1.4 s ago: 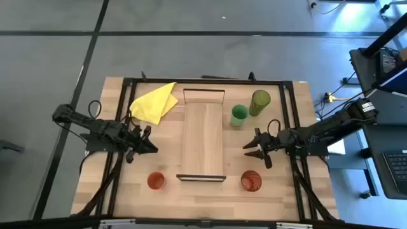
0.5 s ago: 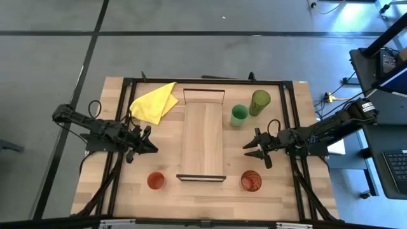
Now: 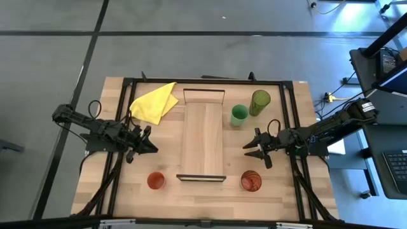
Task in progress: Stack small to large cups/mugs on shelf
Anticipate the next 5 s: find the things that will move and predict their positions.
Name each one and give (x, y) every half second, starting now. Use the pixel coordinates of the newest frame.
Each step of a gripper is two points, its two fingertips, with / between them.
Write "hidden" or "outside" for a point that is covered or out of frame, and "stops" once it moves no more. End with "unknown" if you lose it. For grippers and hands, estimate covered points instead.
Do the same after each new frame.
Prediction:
robot's left gripper: (158, 150)/(157, 152) (158, 150)/(157, 152) (158, 150)/(157, 152) (158, 150)/(157, 152) (158, 150)/(157, 152) (158, 149)/(158, 150) (146, 114)/(146, 115) (139, 108)/(138, 108) (140, 104)/(139, 104) (150, 110)/(150, 111) (150, 109)/(150, 110)
robot's right gripper: (244, 154)/(243, 148) (244, 154)/(243, 148) (244, 154)/(243, 148) (244, 154)/(243, 148) (244, 154)/(243, 148) (243, 151)/(242, 145) (252, 131)/(250, 125) (262, 112)/(259, 107) (261, 80)/(265, 77) (285, 91)/(292, 91) (268, 92)/(274, 92)

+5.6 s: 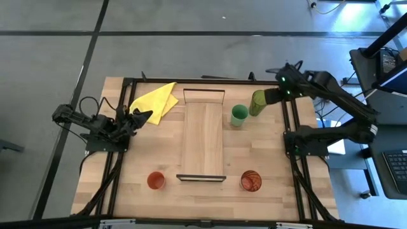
tall olive-green glass: (259, 103) (259, 103) (259, 103) (259, 103) (259, 101) (256, 93) (238, 92) (216, 101) (208, 103) stops
robot's right gripper: (272, 96)/(278, 95) (268, 93)/(274, 91) (265, 95)/(271, 94) (265, 103)/(270, 101) (266, 100)/(266, 100) (265, 88)/(265, 87) (245, 90)/(245, 90) (219, 98)/(219, 98) (213, 99)/(213, 99) stops

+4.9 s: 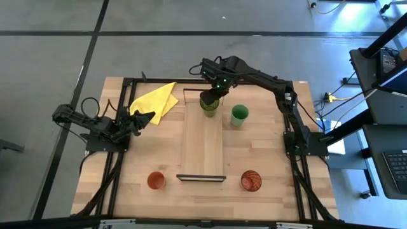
robot's right gripper: (214, 100)/(215, 99) (213, 100)/(215, 99) (212, 98)/(213, 97) (214, 97)/(217, 94) (231, 85)/(234, 82) (244, 101)/(247, 99) (242, 114)/(247, 110) (239, 113)/(244, 110) (243, 106)/(248, 103) (243, 112)/(248, 108) (244, 111)/(245, 110)

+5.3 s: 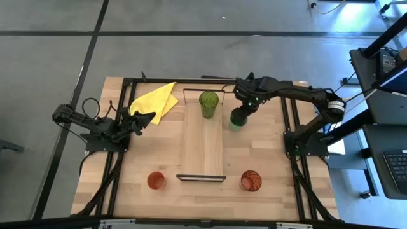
small teal-green cup: (238, 120) (228, 122) (214, 122) (209, 124) stops
robot's right gripper: (243, 115)/(244, 115) (235, 112)/(235, 112) (220, 117)/(220, 117) (214, 118)/(215, 118) (214, 117)/(215, 116) (214, 117)/(215, 116) (213, 105)/(214, 103) (237, 122)/(238, 120) (248, 155)/(249, 154) (251, 169)/(255, 165) (255, 176)/(259, 171)

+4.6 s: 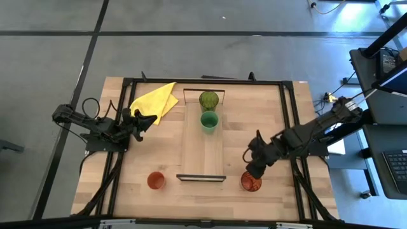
red patterned glass: (251, 181) (251, 181) (250, 174) (249, 163) (248, 153) (230, 147) (211, 141) stops
robot's right gripper: (253, 169)/(257, 165) (254, 177)/(259, 172) (254, 177)/(258, 173) (257, 175)/(257, 175) (256, 151)/(256, 151) (232, 134)/(232, 134) (218, 138)/(218, 138) (217, 139)/(218, 139) (216, 140)/(217, 139) stops

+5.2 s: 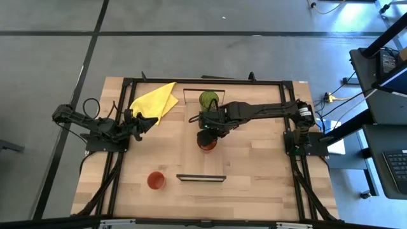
robot's left gripper: (158, 119)/(158, 119) (155, 122)/(154, 123) (157, 159)/(157, 160) (155, 175)/(155, 176) (157, 172)/(158, 175) (156, 173)/(156, 175) (161, 177)/(161, 179) (157, 172)/(158, 174) (155, 170)/(155, 173) (156, 172)/(156, 174) (160, 170)/(160, 171)
robot's right gripper: (211, 138)/(215, 136) (207, 109)/(212, 105) (210, 103)/(214, 98) (221, 107)/(226, 102) (225, 110)/(229, 104) (229, 106)/(234, 101) (235, 101)/(240, 95) (236, 100)/(241, 95) (236, 98)/(241, 93) stops

